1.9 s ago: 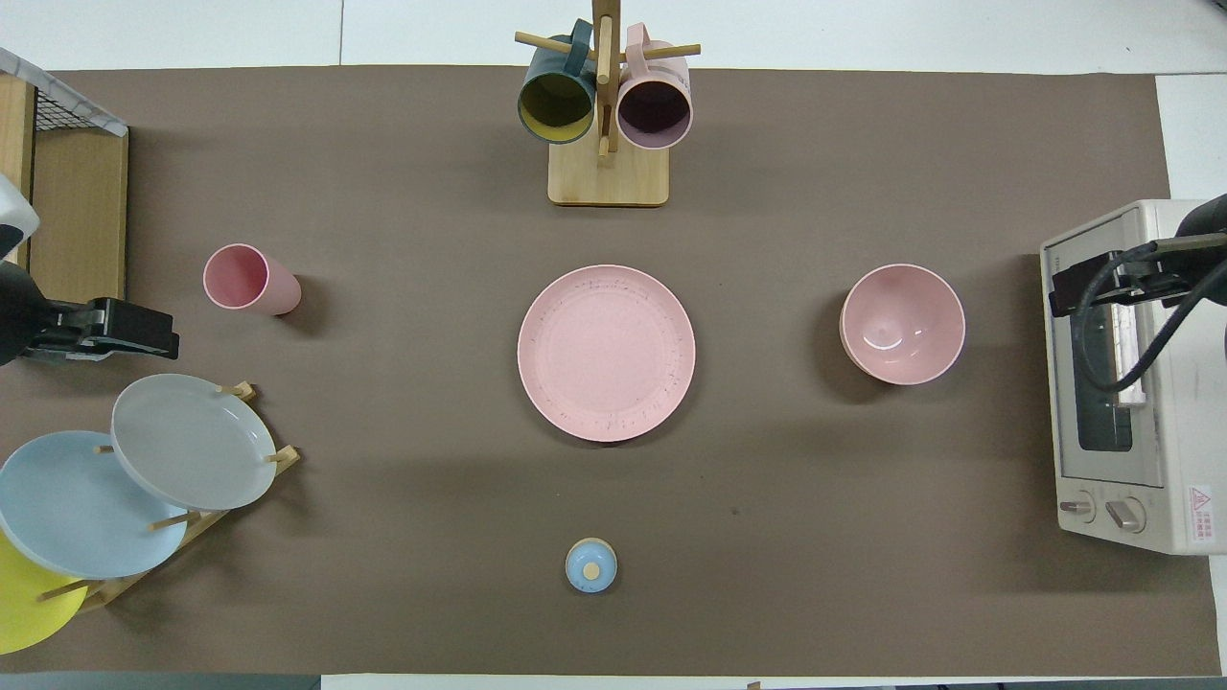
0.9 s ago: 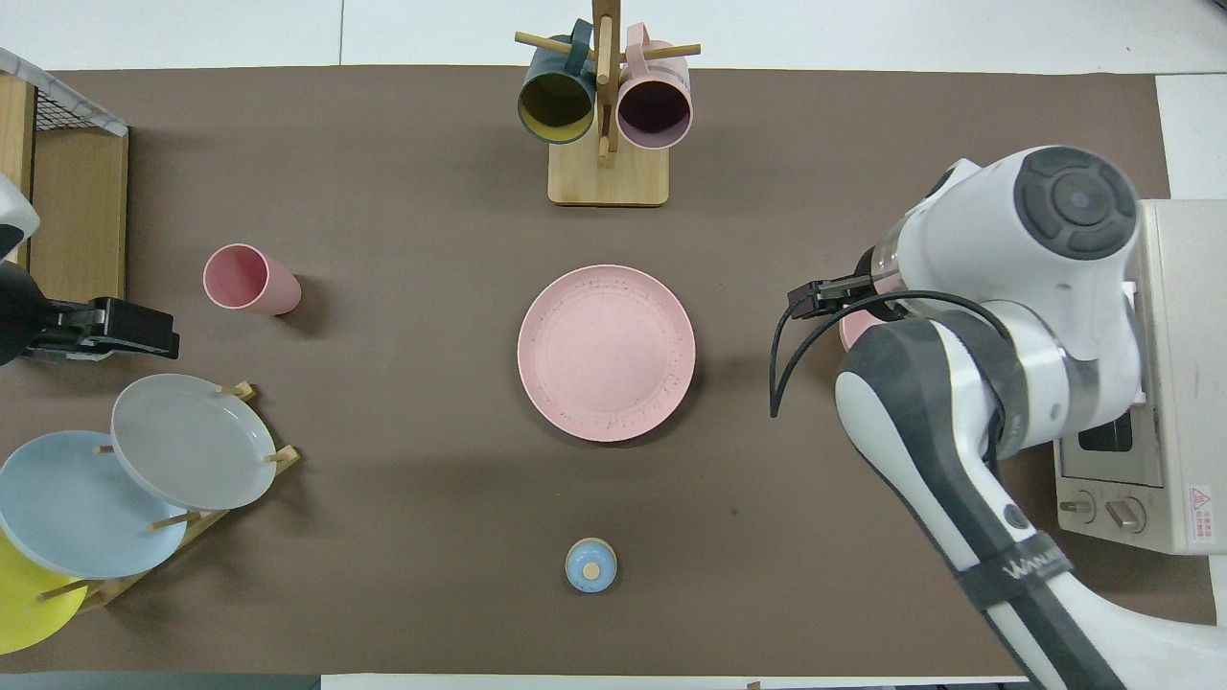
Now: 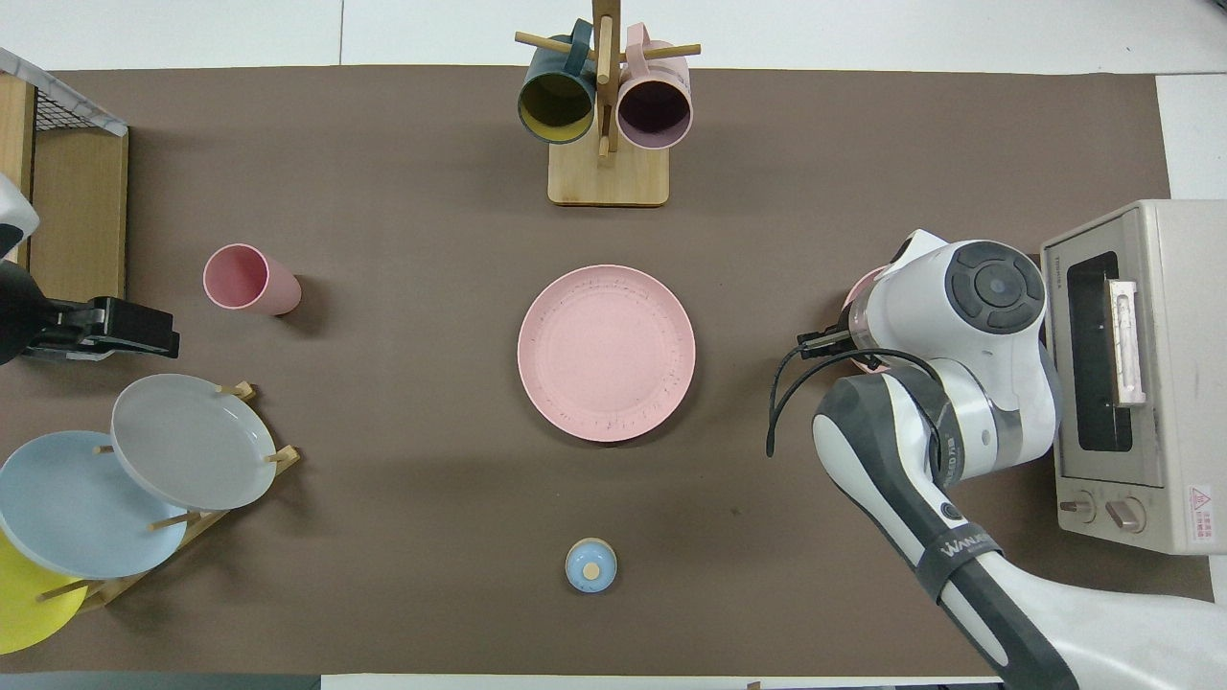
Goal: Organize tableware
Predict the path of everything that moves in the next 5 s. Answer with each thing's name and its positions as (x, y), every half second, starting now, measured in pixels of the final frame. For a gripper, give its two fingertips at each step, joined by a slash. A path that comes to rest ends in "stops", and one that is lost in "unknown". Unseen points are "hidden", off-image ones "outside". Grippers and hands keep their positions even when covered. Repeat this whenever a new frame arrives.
pink bowl: (903, 324) (903, 324) (903, 324) (770, 331) (659, 339) (617, 345) (610, 354) stops
pink cup: (251, 280) (251, 280) (251, 280) (251, 280) (251, 280) (251, 280) (251, 280) (251, 280) (257, 262) (357, 271) (543, 310)
robot's left gripper: (166, 343)/(59, 348) (165, 337)/(58, 342) (165, 332)/(58, 337) (178, 309)/(75, 314) (282, 251)/(206, 257) (297, 261)/(224, 267) (298, 274)/(251, 280) (275, 273)/(272, 274) (257, 240)/(253, 241) (399, 241)/(394, 243) (596, 296)/(592, 298)
robot's right gripper: (847, 337)/(813, 345) (842, 341)/(837, 343) (842, 341)/(839, 342) (737, 334)/(733, 335) (558, 350)/(555, 350) (564, 355)/(561, 355) (555, 361)/(552, 361) (559, 361)/(529, 363) (667, 290)/(587, 292) (1041, 266)/(936, 281) (1089, 282)/(995, 302)

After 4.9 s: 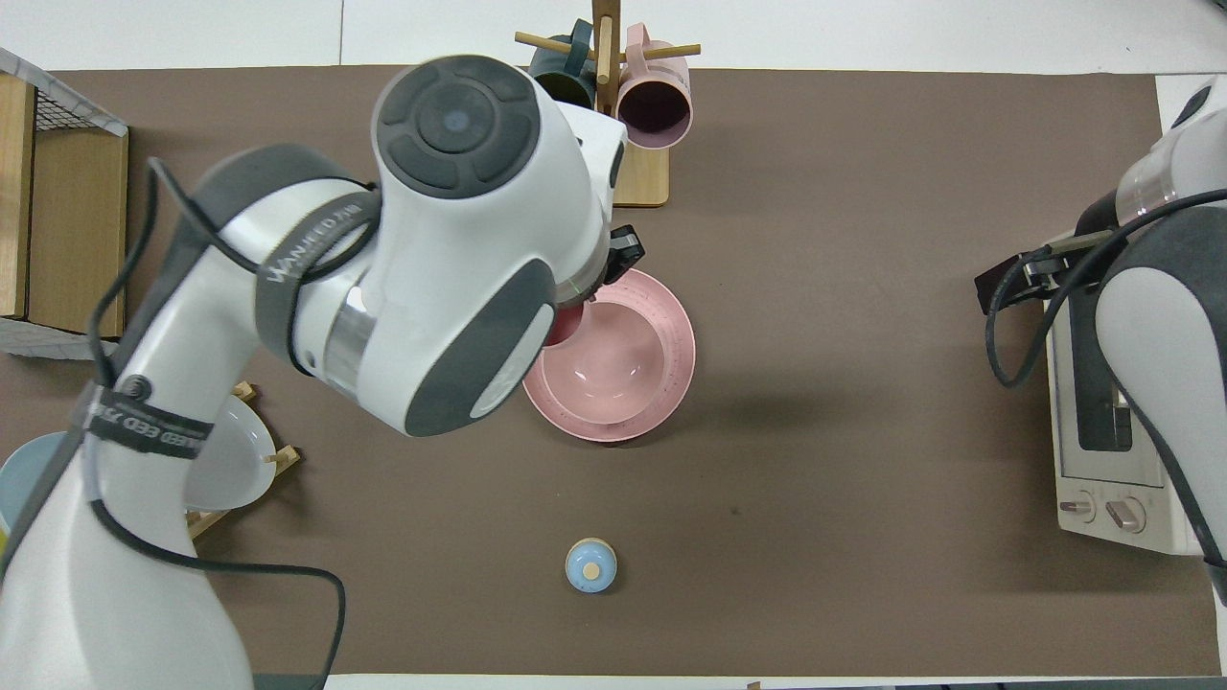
pink cup: (543, 310) hidden hidden hidden hidden hidden (598, 357) stops
robot's left gripper: (582, 289)/(578, 291) (627, 327)/(623, 329) (624, 336)/(621, 338) (627, 340)/(623, 342) (632, 324)/(598, 343) (534, 258)/(455, 301) (277, 271)/(172, 312) (167, 310)/(62, 327) (188, 320)/(89, 334) (173, 314)/(70, 328) (174, 310)/(71, 324)
robot's right gripper: (1081, 283)/(987, 301) (1097, 295)/(1005, 315) (1104, 299)/(1013, 318) (1114, 305)/(1022, 322) (1115, 308)/(1022, 323) (1123, 309)/(1030, 322) (1118, 310)/(1025, 323) (1138, 311)/(1039, 320) (1156, 305)/(1054, 307) stops

